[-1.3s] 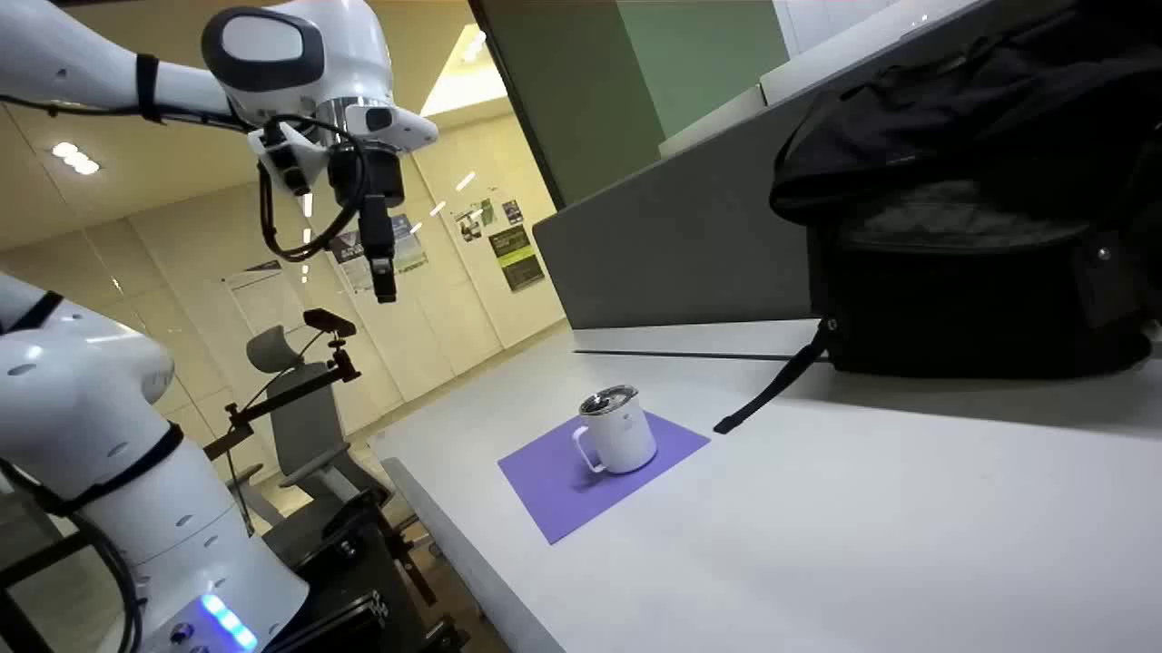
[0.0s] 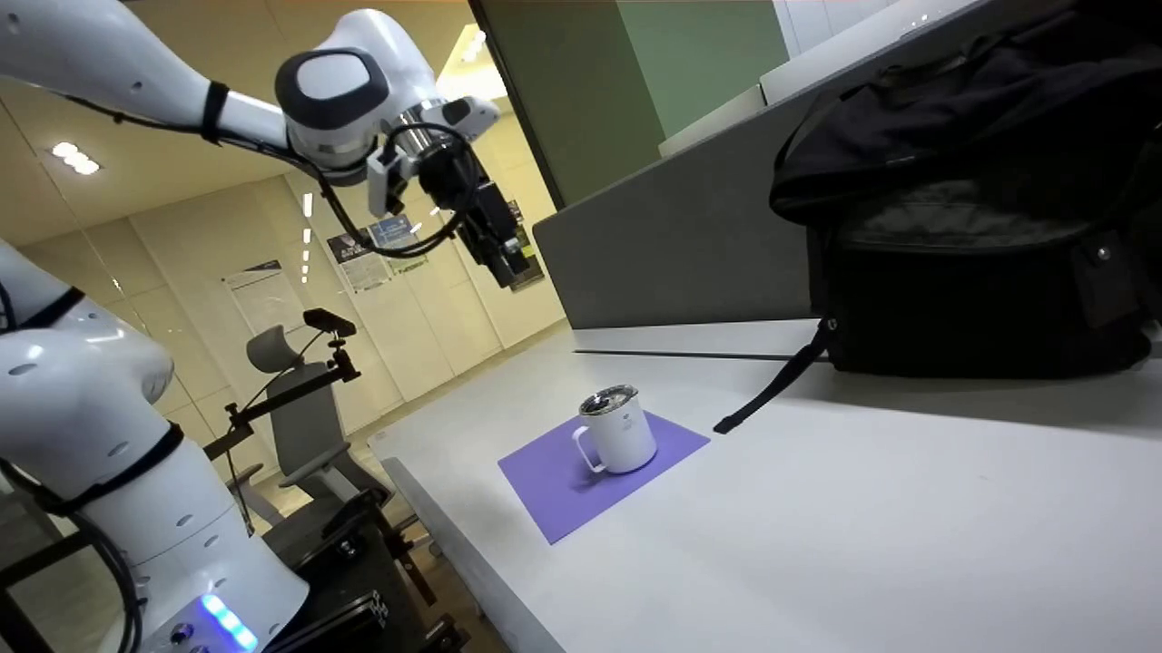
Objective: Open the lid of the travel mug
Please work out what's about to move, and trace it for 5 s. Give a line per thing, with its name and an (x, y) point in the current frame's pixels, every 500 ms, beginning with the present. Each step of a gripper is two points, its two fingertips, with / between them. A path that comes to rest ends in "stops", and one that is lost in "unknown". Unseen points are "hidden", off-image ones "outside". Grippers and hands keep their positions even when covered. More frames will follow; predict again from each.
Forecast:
gripper: (524, 271)/(509, 284) (587, 320)/(579, 325) (572, 353)/(572, 353) (573, 352)/(572, 353) (586, 358)/(585, 358) (585, 380)/(585, 380) (592, 395)/(592, 395) stops

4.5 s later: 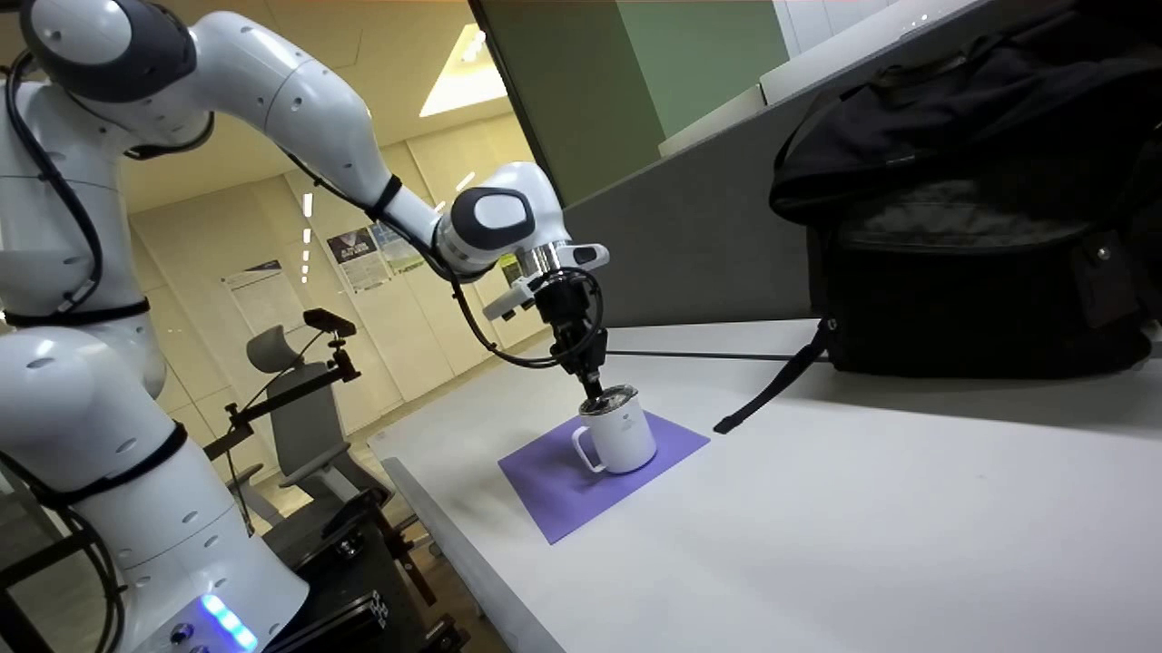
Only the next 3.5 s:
gripper: (597, 397)/(596, 397) (596, 401)/(596, 401) (601, 400)/(600, 400) (605, 398)/(604, 399) (613, 388)/(613, 389) (619, 336)/(619, 336) (617, 309)/(610, 312) (624, 299)/(599, 310)

